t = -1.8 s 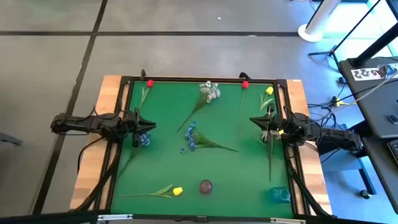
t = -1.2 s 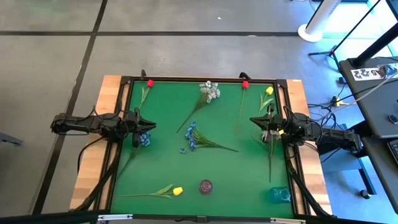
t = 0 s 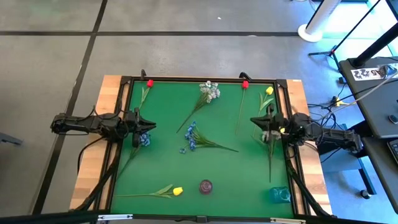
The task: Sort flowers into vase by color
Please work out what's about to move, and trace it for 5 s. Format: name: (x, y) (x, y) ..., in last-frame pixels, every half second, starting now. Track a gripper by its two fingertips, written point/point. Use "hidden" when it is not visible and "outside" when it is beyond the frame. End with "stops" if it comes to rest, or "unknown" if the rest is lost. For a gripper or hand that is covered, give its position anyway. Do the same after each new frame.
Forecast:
red rose: (242, 106) (242, 106) (242, 106) (242, 106) (242, 106) (241, 102) (230, 117) (231, 146) (249, 172) (285, 184) (301, 168)
robot's right gripper: (251, 119)/(251, 119) (252, 118)/(252, 117) (235, 111)/(235, 111) (237, 94)/(243, 94) (242, 94)/(248, 94) (241, 93)/(242, 93) (216, 107)/(216, 106) (215, 145)/(215, 145) (241, 186)/(241, 186) (277, 182)/(276, 182) (306, 166)/(306, 166)

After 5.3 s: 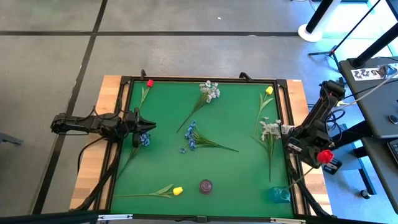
red rose: (309, 171) (282, 156) (227, 159) (218, 167) (211, 173) (207, 174) (204, 174) stops
robot's right gripper: (316, 168)/(316, 168) (277, 156)/(277, 156) (226, 157)/(226, 157) (215, 165)/(215, 165) (211, 170)/(211, 170) (200, 180)/(199, 175) (223, 170)/(222, 161) (238, 144)/(239, 137) (227, 146)/(228, 140) (229, 146)/(231, 138) (242, 140)/(242, 140)

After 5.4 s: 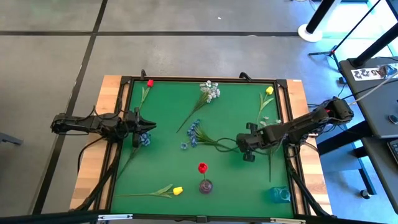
red rose: (203, 175) (203, 175) (203, 175) (202, 176) (202, 176) (201, 177) (201, 177) (201, 177) (200, 178) (199, 180) (199, 183)
blue flower bunch: (205, 138) (205, 138) (205, 138) (205, 139) (202, 136) (210, 134) (225, 164) (227, 187) (225, 201) (226, 197) (231, 185)
robot's right gripper: (242, 144)/(242, 143) (220, 138)/(222, 129) (211, 138)/(213, 129) (209, 141)/(211, 134) (202, 136)/(203, 135) (222, 133)/(222, 133) (232, 160)/(232, 160) (225, 174)/(225, 174) (221, 193)/(221, 193) (221, 184)/(221, 184) (238, 174)/(238, 174)

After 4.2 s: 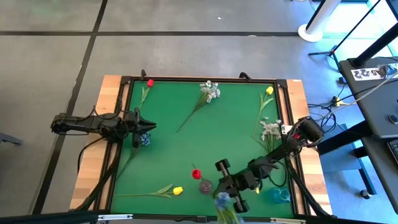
red rose: (200, 179) (199, 181) (199, 184) (198, 185) (198, 185) (198, 185) (198, 185) (198, 185) (200, 186) (204, 186) (207, 186)
blue flower bunch: (223, 204) (228, 192) (233, 181) (235, 175) (236, 168) (246, 162) (247, 165) (227, 178) (215, 186) (217, 188) (220, 191)
robot's right gripper: (215, 194)/(215, 194) (234, 181)/(234, 181) (238, 169)/(238, 169) (243, 172)/(240, 165) (236, 171)/(236, 169) (237, 151)/(236, 150) (246, 182)/(245, 181) (217, 187)/(216, 187) (208, 188)/(208, 186) (206, 190)/(204, 182) (216, 188)/(211, 175)

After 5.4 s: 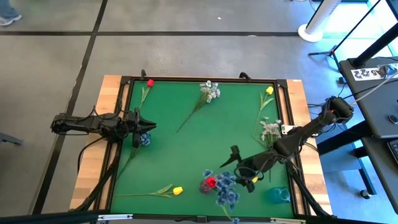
red rose: (210, 184) (196, 184) (191, 188) stops
blue flower bunch: (223, 191) (207, 190) (204, 192) stops
blue flower bunch: (135, 151) (135, 151) (135, 151) (135, 151) (135, 151) (135, 151) (135, 151) (159, 135) (189, 115) (200, 116) (201, 119)
robot's left gripper: (156, 125)/(156, 127) (156, 124)/(156, 126) (152, 127)/(151, 129) (149, 137)/(148, 139) (164, 136)/(165, 138) (139, 138)/(144, 141) (132, 147)/(139, 150) (148, 141)/(148, 141) (198, 121)/(198, 122) (211, 123)/(211, 124) (211, 125)/(211, 129)
robot's right gripper: (226, 182)/(220, 168) (234, 175)/(229, 160) (232, 164)/(230, 149) (232, 159)/(231, 144) (236, 168)/(234, 153) (239, 181)/(236, 166) (235, 178)/(233, 164) (232, 174)/(228, 160) (218, 151)/(218, 138) (207, 133)/(209, 123) (207, 131)/(207, 129)

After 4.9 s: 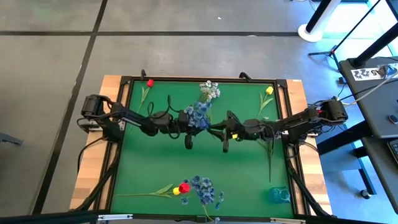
red rose: (191, 187) (191, 187) (191, 187) (191, 187) (192, 187) (193, 187) (193, 178) (191, 173) (191, 170) stops
blue flower bunch: (203, 192) (203, 192) (203, 192) (203, 192) (204, 194) (205, 197) (203, 184) (203, 180) stops
blue flower bunch: (200, 117) (203, 127) (228, 149) (230, 163) (224, 171) (217, 179) (210, 169) (210, 159) (216, 156) (220, 156) (221, 157)
purple glass vase: (206, 187) (206, 187) (206, 187) (206, 187) (206, 187) (206, 187) hidden (205, 175) stops
robot's left gripper: (211, 124)/(210, 127) (208, 132)/(207, 139) (187, 142)/(186, 150) (184, 156)/(182, 163) (191, 181)/(189, 188) (198, 188)/(197, 196) (196, 181)/(195, 188) (175, 145)/(177, 151) (143, 109)/(148, 112) (141, 96)/(145, 97) (141, 97)/(147, 98)
robot's right gripper: (207, 131)/(208, 128) (209, 134)/(209, 133) (218, 156)/(218, 155) (219, 172)/(218, 172) (216, 181)/(215, 180) (214, 187)/(214, 186) (208, 174)/(207, 173) (204, 168)/(204, 163) (209, 169)/(209, 154) (216, 174)/(215, 156) (220, 172)/(219, 154)

